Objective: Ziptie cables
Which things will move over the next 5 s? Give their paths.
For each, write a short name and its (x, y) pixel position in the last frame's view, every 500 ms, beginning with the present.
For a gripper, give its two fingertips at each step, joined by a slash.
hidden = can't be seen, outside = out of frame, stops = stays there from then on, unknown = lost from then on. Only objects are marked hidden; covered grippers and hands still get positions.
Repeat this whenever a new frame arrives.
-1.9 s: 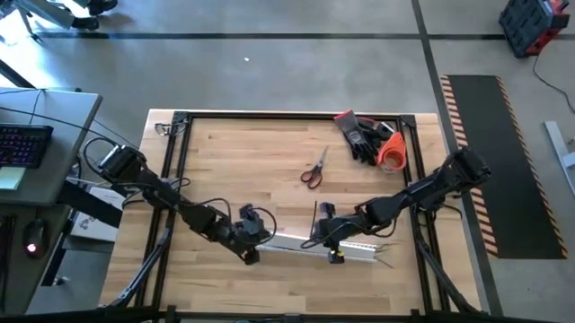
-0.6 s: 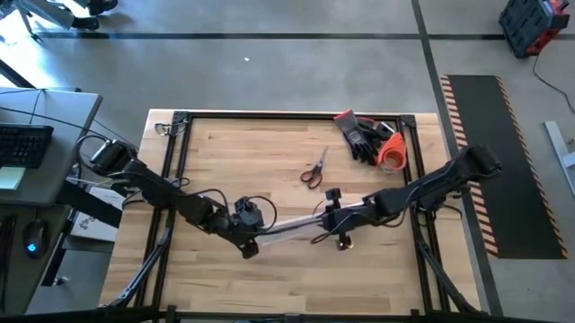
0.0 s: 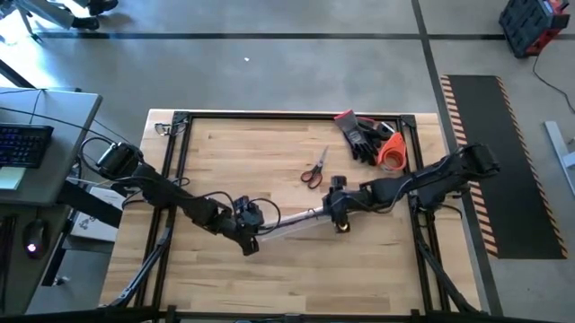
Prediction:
white flat duct cover: (314, 221) (315, 215) (319, 233) (322, 251) (320, 263) stops
bundle of thin cables: (313, 215) (313, 210) (313, 209) (313, 208) (314, 207) stops
black zip tie: (313, 214) (308, 205) (307, 202) (307, 199) stops
robot's left gripper: (264, 226)/(264, 226) (263, 217)/(264, 220) (263, 204)/(266, 214) (275, 227)/(276, 235) (288, 243)/(288, 251) (287, 243)/(288, 251) (284, 238)/(285, 246) (284, 233)/(286, 241) stops
robot's right gripper: (323, 213)/(323, 200) (324, 209)/(324, 209) (326, 211)/(326, 211) (335, 253)/(334, 253) (336, 265)/(336, 264) (329, 253)/(325, 245) (330, 255)/(325, 244) (328, 263)/(323, 251) (324, 268)/(317, 250) (318, 268)/(313, 248) (307, 281)/(300, 259)

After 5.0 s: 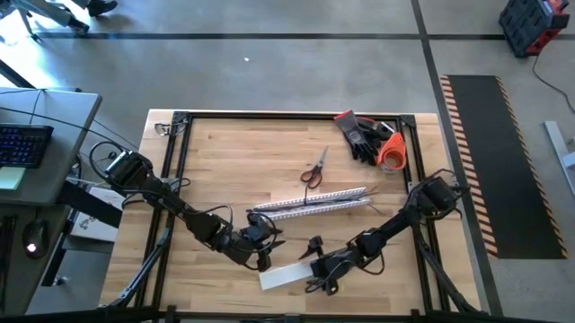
white flat duct cover: (318, 266) (319, 262) (317, 239) (314, 216) (313, 198) stops
black zip tie: (305, 195) (305, 195) (305, 190) (305, 185) (305, 181) (304, 178) (303, 179) (303, 177) (303, 177) (303, 181) (305, 185)
robot's left gripper: (283, 233)/(285, 241) (283, 234)/(285, 242) (279, 219)/(280, 220) (280, 181)/(280, 181) (267, 192)/(267, 192) (269, 196)/(269, 196) stops
robot's right gripper: (307, 281)/(300, 259) (312, 266)/(310, 253) (308, 254)/(307, 241) (308, 216)/(306, 204) (304, 207)/(302, 195) (301, 209)/(299, 198) (298, 211)/(296, 199) (295, 208)/(294, 196) (296, 207)/(295, 195) (299, 210)/(298, 198) (301, 210)/(299, 198)

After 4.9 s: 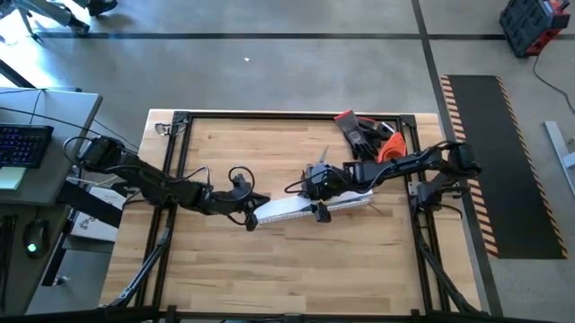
robot's left gripper: (270, 199)/(270, 199) (269, 199)/(269, 199) (269, 199)/(269, 199) (266, 202)/(266, 202) (269, 208)/(269, 208) stops

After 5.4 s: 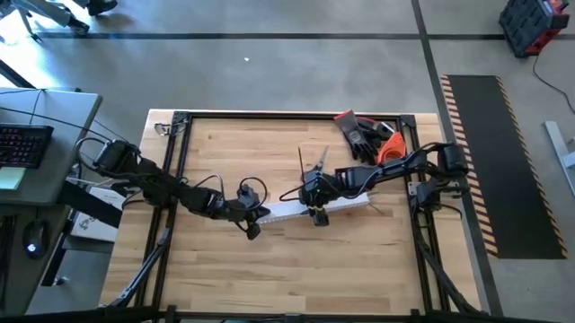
white slotted cable duct: (312, 207) (312, 207) (312, 207) (313, 207) (314, 206) (314, 206) (313, 206) (311, 208) (307, 205) (303, 201) (300, 197)
white flat duct cover: (311, 205) (311, 205) (311, 205) (312, 205) (314, 205) (314, 205) (313, 205) (311, 206) (307, 203) (303, 199) (300, 196)
bundle of thin cables: (314, 206) (314, 206) (314, 206) (316, 206) (317, 205) (317, 205) (316, 205) (314, 207) (310, 204) (306, 201) (303, 197)
black zip tie: (303, 174) (303, 174) (303, 175) (303, 173) (304, 174) (308, 190) (307, 196) (306, 198) (302, 194) (298, 189) (295, 185)
robot's left gripper: (270, 212)/(270, 212) (277, 218)/(277, 218) (278, 223)/(278, 223) (282, 214)/(282, 214) (282, 216)/(282, 216) (282, 217)/(282, 217) (282, 220)/(282, 220) (279, 223)/(279, 223) (279, 222)/(279, 222) (273, 212)/(273, 212) (263, 181)/(263, 181)
robot's right gripper: (302, 213)/(300, 201) (303, 213)/(301, 202) (303, 214)/(301, 202) (303, 214)/(301, 202) (305, 212)/(301, 191) (323, 208)/(320, 199) (323, 204)/(323, 203) (339, 182)/(339, 182) (331, 181)/(331, 181) (325, 195)/(325, 195) (324, 191)/(324, 191)

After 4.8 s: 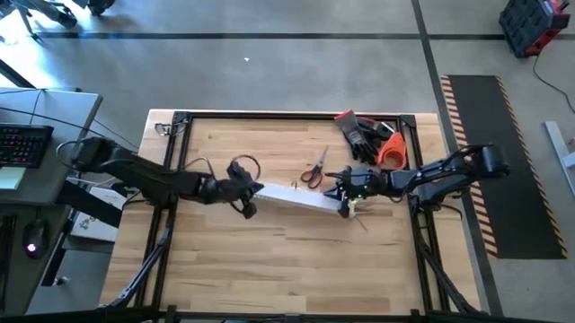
white slotted cable duct: (300, 198) (300, 196) (299, 195) (301, 195) (304, 195) (305, 194) (305, 196) (307, 195) (310, 197) (312, 200) (314, 201)
white flat duct cover: (300, 196) (300, 194) (299, 193) (301, 193) (304, 193) (305, 192) (305, 194) (307, 193) (310, 196) (312, 198) (314, 200)
bundle of thin cables: (304, 198) (303, 196) (303, 195) (304, 195) (306, 195) (307, 194) (308, 196) (310, 195) (313, 197) (315, 200) (317, 201)
black zip tie: (296, 186) (294, 184) (293, 183) (294, 183) (297, 183) (299, 182) (300, 183) (301, 183) (304, 185) (307, 182) (310, 183)
robot's left gripper: (264, 188)/(264, 188) (258, 186)/(258, 186) (245, 180)/(245, 180) (240, 188)/(240, 188) (243, 188)/(243, 188) (251, 183)/(251, 183) (248, 184)/(248, 184) (251, 186)/(251, 186) (253, 189)/(253, 189) (258, 193)/(258, 193) (257, 194)/(257, 194)
robot's right gripper: (323, 194)/(323, 194) (330, 198)/(330, 198) (352, 190)/(352, 190) (356, 202)/(356, 202) (353, 201)/(353, 201) (353, 201)/(353, 201) (358, 204)/(358, 204) (358, 206)/(358, 206) (363, 207)/(363, 207) (365, 202)/(365, 202) (371, 205)/(371, 205)

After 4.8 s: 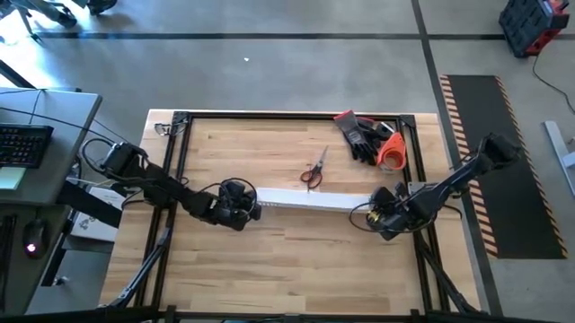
white slotted cable duct: (314, 201) (315, 202) (319, 201) (322, 197) (318, 191) (305, 188) (296, 186) stops
white flat duct cover: (314, 199) (315, 200) (319, 199) (322, 195) (318, 189) (305, 186) (296, 185) stops
bundle of thin cables: (316, 201) (318, 202) (322, 201) (325, 197) (321, 192) (308, 188) (300, 186) stops
black zip tie: (309, 180) (311, 187) (317, 195) (319, 195) (310, 189) (295, 186) (291, 178) stops
robot's left gripper: (257, 194)/(257, 194) (258, 195)/(258, 195) (265, 198)/(265, 198) (267, 200)/(267, 200) (267, 199)/(267, 199) (266, 188)/(266, 188) (268, 187)/(268, 187) (255, 157)/(255, 157) (234, 163)/(234, 163) (230, 186)/(230, 186) (231, 182)/(231, 182)
robot's right gripper: (371, 201)/(371, 201) (374, 213)/(376, 210) (371, 210)/(371, 210) (378, 210)/(378, 210) (374, 213)/(374, 213) (356, 201)/(356, 201) (351, 191)/(353, 181) (349, 189)/(349, 180) (353, 189)/(353, 182) (356, 199)/(354, 191) (354, 192)/(354, 186)

